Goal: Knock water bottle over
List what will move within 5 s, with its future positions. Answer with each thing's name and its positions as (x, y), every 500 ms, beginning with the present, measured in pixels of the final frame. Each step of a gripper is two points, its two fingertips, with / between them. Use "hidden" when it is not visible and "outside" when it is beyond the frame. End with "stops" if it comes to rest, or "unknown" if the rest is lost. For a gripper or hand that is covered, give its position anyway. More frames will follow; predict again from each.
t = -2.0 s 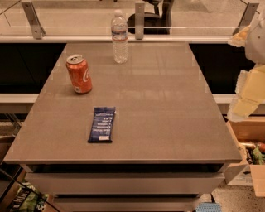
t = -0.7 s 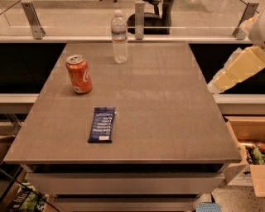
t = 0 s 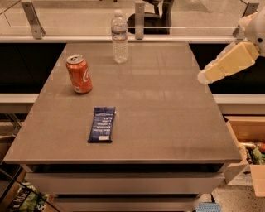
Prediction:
robot gripper with yellow fingers: (202, 78)/(240, 23) (189, 75)/(229, 20) (173, 68)/(216, 17) (159, 63)/(200, 18) (146, 59)/(185, 19) (134, 54)/(172, 20) (128, 49)/(164, 20) (126, 49)/(163, 21) (124, 49)/(160, 24) (120, 50)/(156, 27) (117, 48)/(152, 27)

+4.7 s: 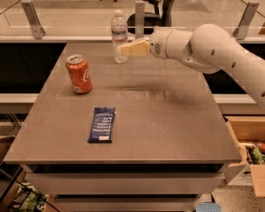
robot gripper with yellow fingers: (119, 50)/(155, 28) (116, 48)/(150, 26) (112, 45)/(145, 24) (109, 43)/(140, 23) (106, 42)/(137, 22) (104, 42)/(134, 22) (105, 40)/(129, 25) (107, 36)/(120, 28) (108, 36)/(116, 30) stops

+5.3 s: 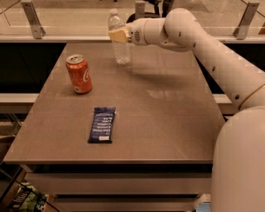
clear plastic water bottle: (119, 38) (125, 38) (131, 39) (137, 41) (142, 42) (145, 47) (145, 54) (143, 58) (140, 62) (138, 62) (136, 63)
robot gripper with yellow fingers: (110, 35)/(118, 29) (116, 35)/(123, 29) (121, 36)/(128, 29) (127, 38)/(133, 30) (131, 40)/(137, 32) (132, 44)/(139, 36) (131, 52)/(137, 43) (130, 58)/(136, 49) (127, 62)/(133, 53) (124, 64)/(130, 55) (123, 65)/(129, 55)

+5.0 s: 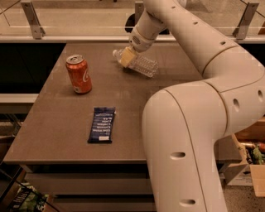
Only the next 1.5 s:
robot gripper with yellow fingers: (123, 65)/(129, 55) (122, 65)/(129, 56) (121, 65)/(128, 56) (115, 68)/(130, 53)

